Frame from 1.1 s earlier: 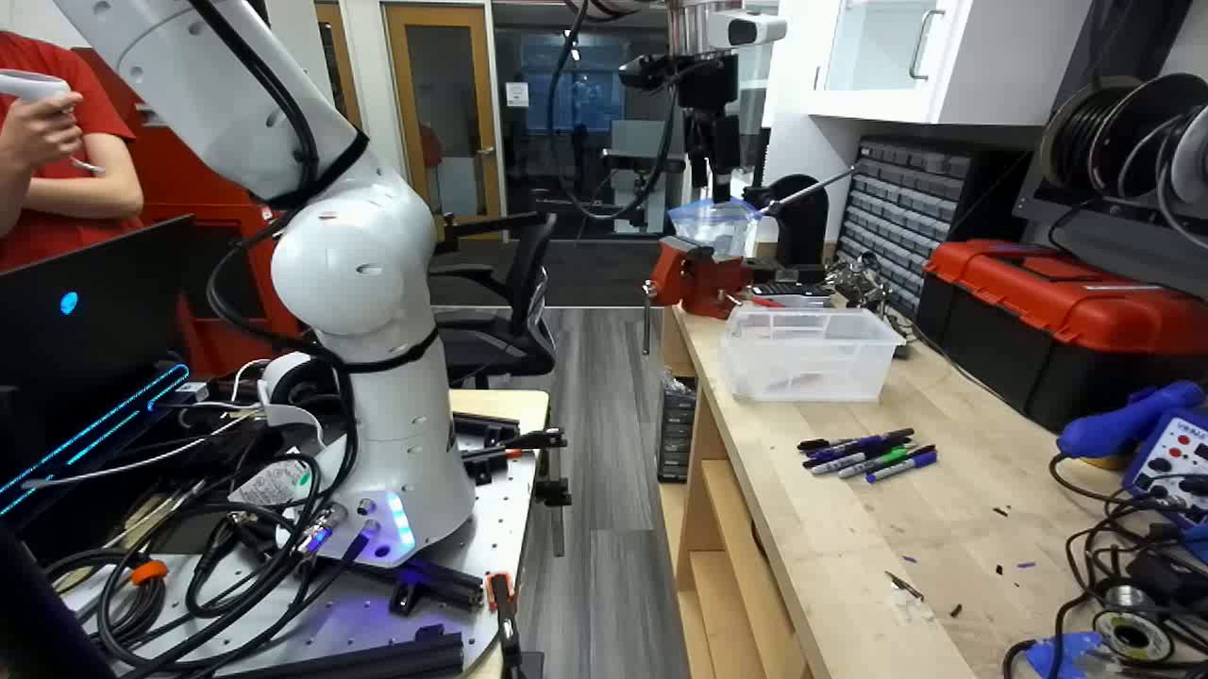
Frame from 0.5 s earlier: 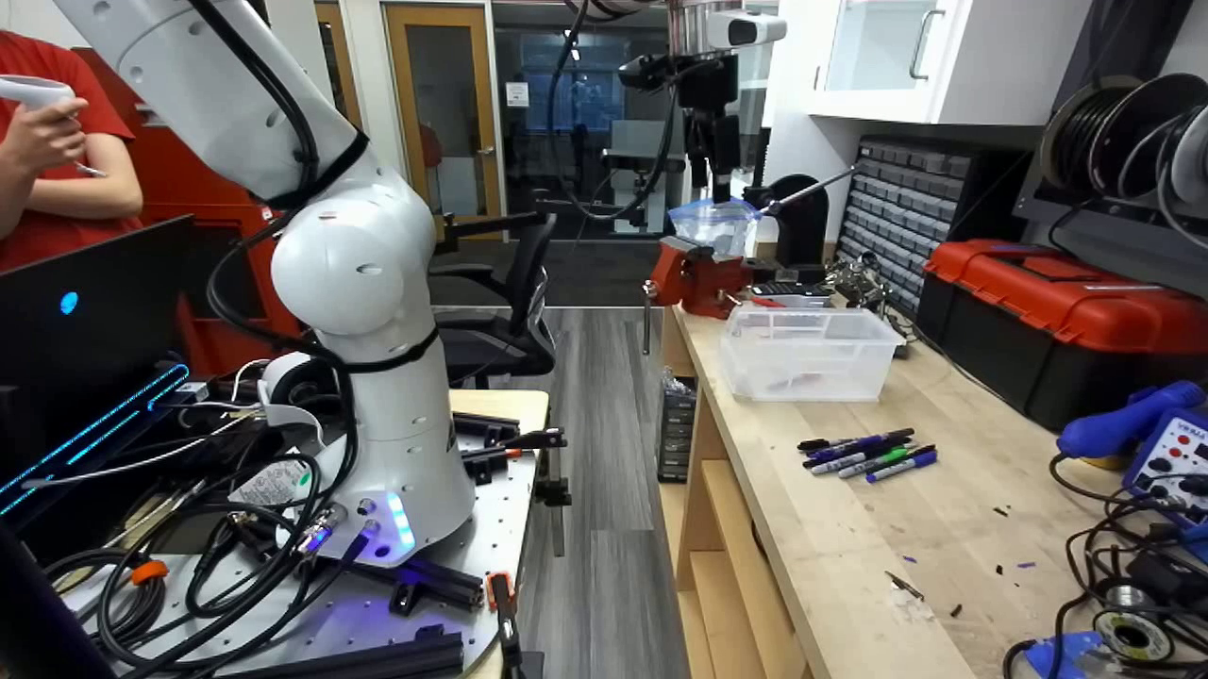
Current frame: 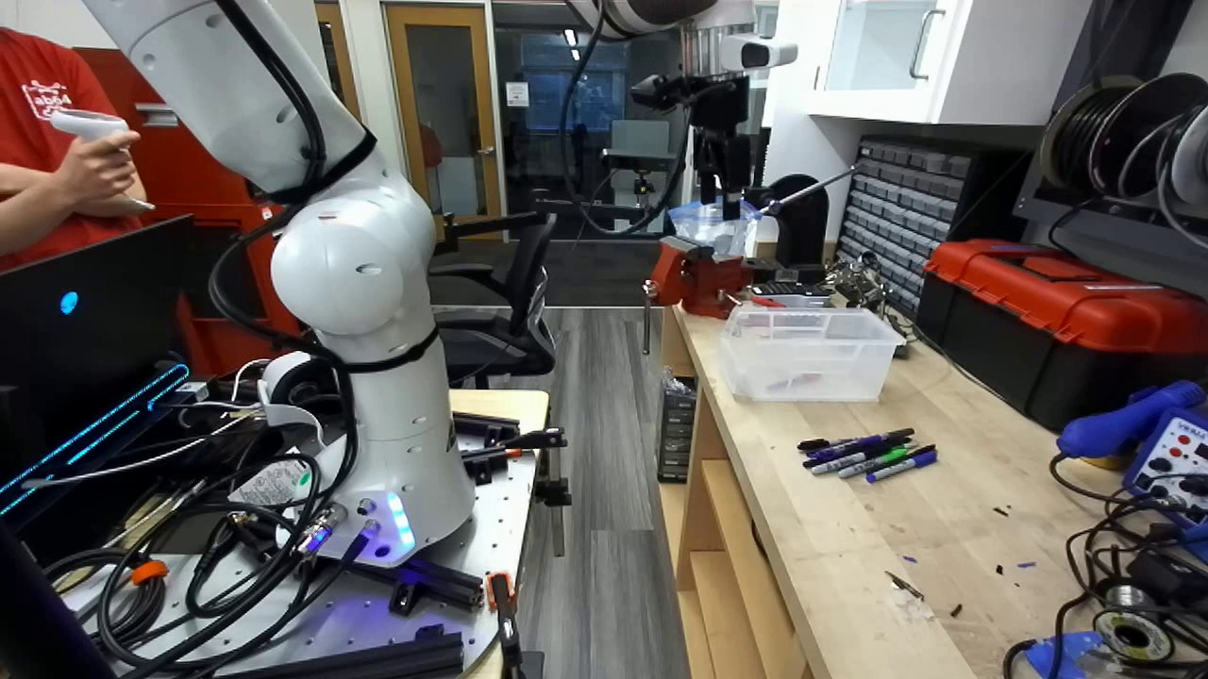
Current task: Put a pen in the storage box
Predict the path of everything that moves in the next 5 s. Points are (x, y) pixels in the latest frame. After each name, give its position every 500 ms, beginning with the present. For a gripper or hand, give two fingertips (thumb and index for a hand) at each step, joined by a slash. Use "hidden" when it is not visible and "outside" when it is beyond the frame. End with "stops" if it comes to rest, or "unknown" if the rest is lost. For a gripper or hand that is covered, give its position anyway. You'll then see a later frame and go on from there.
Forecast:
hand on the right: (106, 132)/(138, 136) (129, 168)/(162, 170) (142, 186)/(177, 187) (122, 146)/(159, 147) (100, 107)/(139, 105) (112, 126)/(148, 126) (114, 153)/(150, 153) (107, 168)/(143, 173) (102, 174)/(137, 183) (104, 179)/(137, 190) (100, 186)/(135, 200)
gripper: (733, 218)/(712, 203) (778, 267)/(752, 252) (820, 308)/(790, 293) (832, 329)/(801, 313) (833, 329)/(802, 313) (843, 342)/(812, 325) (853, 381)/(823, 359) (852, 415)/(824, 391) (837, 431)/(816, 403) (829, 434)/(812, 405) (817, 440)/(806, 417)

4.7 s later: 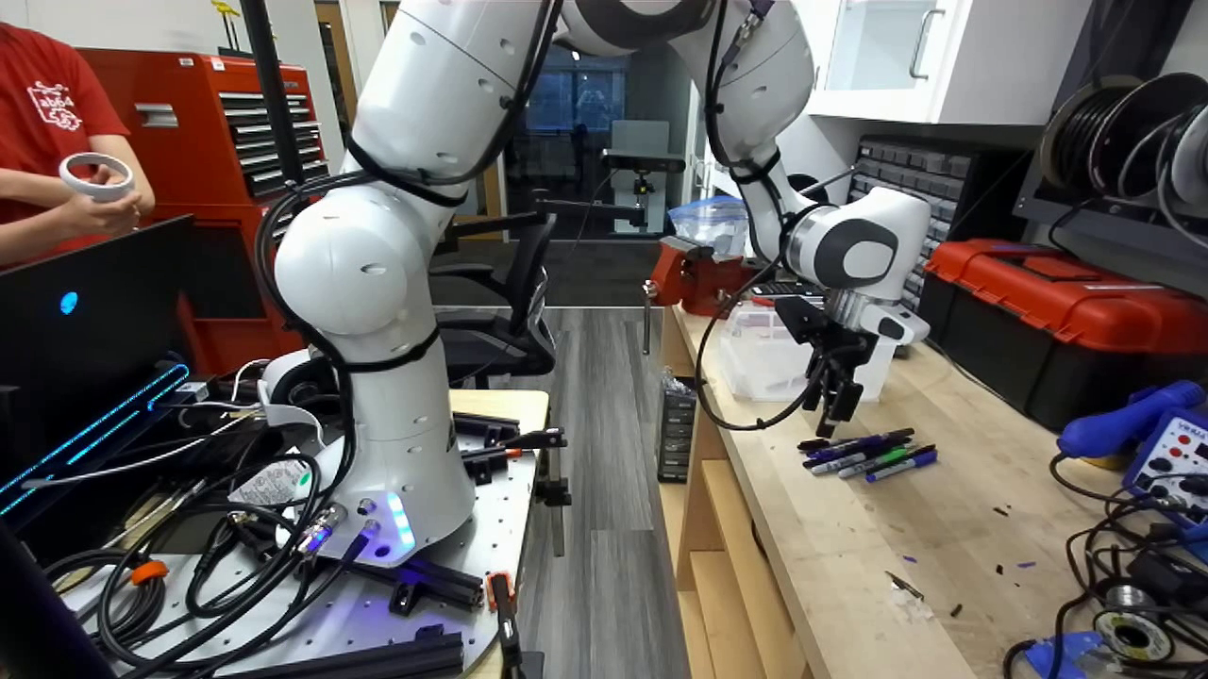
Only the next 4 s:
gray marker with black cap: (834, 443) (834, 443) (830, 439) (830, 438) (848, 421) (850, 376) (845, 323) (822, 302) (799, 348)
gray marker with black cap: (851, 458) (852, 459) (855, 464) (857, 469) (863, 480) stops
marker with green cap: (874, 464) (874, 464) (874, 464) (882, 472) (893, 483) stops
marker with blue cap: (902, 466) (902, 466) (902, 466) (921, 480) (932, 488) stops
hand on the right: (106, 183)/(138, 196) (96, 189)/(132, 204) (87, 191)/(123, 208) (74, 179)/(112, 195) (52, 118)/(91, 122) (87, 98)/(125, 99) (143, 98)/(180, 101) (176, 120)/(210, 122) (168, 120)/(209, 122)
gripper: (824, 435)/(809, 410) (817, 444)/(803, 417) (812, 450)/(801, 428) (812, 442)/(808, 435) (823, 435)/(820, 430) (855, 367)/(852, 363) (840, 318)/(836, 314) (806, 307)/(802, 303) (791, 326)/(788, 322)

